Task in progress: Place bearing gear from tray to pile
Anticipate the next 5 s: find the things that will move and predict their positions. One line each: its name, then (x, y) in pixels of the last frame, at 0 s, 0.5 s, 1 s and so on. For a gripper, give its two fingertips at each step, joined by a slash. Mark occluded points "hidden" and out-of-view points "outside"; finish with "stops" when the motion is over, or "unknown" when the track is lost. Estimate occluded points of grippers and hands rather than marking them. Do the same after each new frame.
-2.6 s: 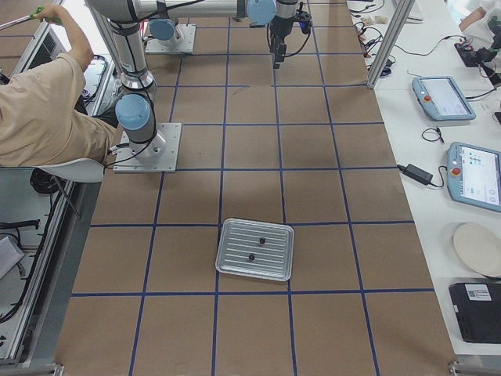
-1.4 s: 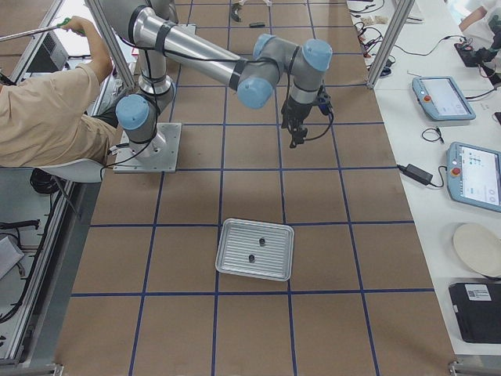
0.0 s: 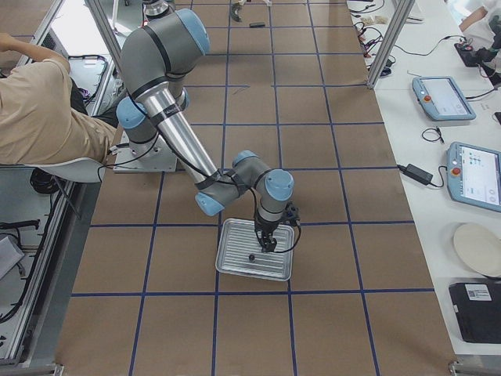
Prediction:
small black bearing gear: (262, 240) (262, 240) (264, 238) (266, 236) (267, 197) (269, 142) (269, 110) (266, 102) (263, 93) hidden (252, 83)
robot's left gripper: outside/(250, 3) outside/(250, 3) outside/(249, 4) outside/(249, 4) outside/(249, 5) outside/(250, 5) outside/(250, 5) outside/(251, 8) (253, 5)/(253, 15) (254, 22)/(254, 32) (255, 45)/(253, 56)
robot's right gripper: (258, 232)/(265, 251) (259, 234)/(265, 250) (259, 240)/(261, 248) (261, 237)/(263, 243) (275, 190)/(277, 195) (274, 129)/(275, 132) (257, 89)/(257, 92) (250, 81)/(250, 84) (261, 82)/(262, 94) (276, 114)/(279, 129) (268, 163)/(276, 181)

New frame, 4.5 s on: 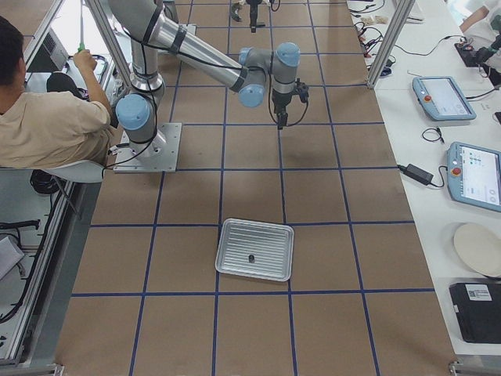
small black bearing gear: hidden (252, 83) (252, 83) (252, 83) (252, 83) (252, 83) (255, 78) (258, 71) (267, 48) (265, 29) hidden
small black bearing gear: (251, 258) (251, 258) (251, 258) hidden hidden hidden hidden hidden (270, 232) (270, 161) (261, 110)
robot's left gripper: (254, 24)/(254, 34) (255, 47)/(253, 58) (255, 65)/(252, 76) (254, 73)/(250, 84) (253, 77)/(249, 85) (253, 78)/(250, 86) (254, 80)/(252, 84) (260, 69)/(259, 72) (268, 46)/(267, 48) (267, 29)/(266, 31) (262, 13)/(261, 16)
robot's right gripper: (276, 117)/(280, 133) (267, 166)/(275, 185) (249, 214)/(259, 235) (247, 245)/(258, 267) (247, 247)/(258, 269) (248, 249)/(257, 267) (249, 253)/(254, 265) (250, 255)/(253, 262) (264, 222)/(267, 229) (268, 153)/(270, 159) (260, 102)/(260, 106)

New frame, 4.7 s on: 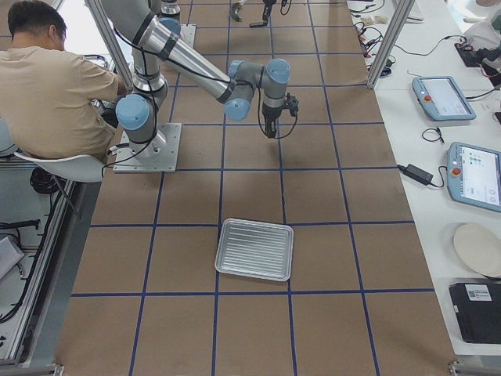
small black bearing gear: (270, 136) (257, 96) (254, 86) (254, 80) (254, 80) (254, 80) (254, 80) (254, 80) (254, 80) (254, 80) hidden
robot's left gripper: (266, 23)/(265, 25) (260, 11)/(259, 13) (255, 13)/(254, 15) (253, 14)/(252, 16) (255, 10)/(253, 15) (265, 10)/(263, 18) (269, 31)/(267, 40) (259, 54)/(259, 65) (256, 67)/(256, 77) (257, 74)/(256, 81) (256, 77)/(256, 80)
robot's right gripper: (267, 131)/(268, 137) (257, 91)/(257, 96) (252, 74)/(251, 78) (256, 72)/(255, 80) (272, 64)/(273, 77) (285, 54)/(289, 68) (275, 45)/(279, 59) (266, 45)/(271, 60) (269, 49)/(274, 63) (268, 51)/(273, 65) (267, 50)/(270, 65)

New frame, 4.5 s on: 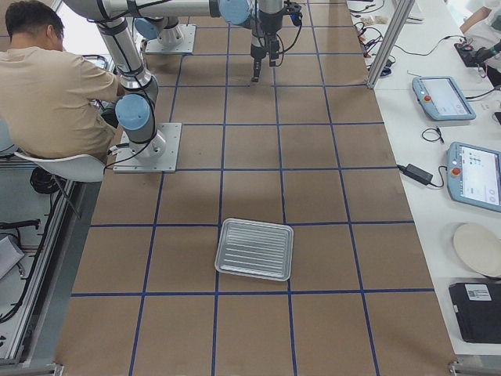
robot's left gripper: (257, 74)/(256, 81) (256, 77)/(256, 79) (263, 69)/(263, 71) (272, 34)/(272, 36) (267, 8)/(266, 10) (259, 4)/(259, 5) (257, 8)/(257, 10) stops

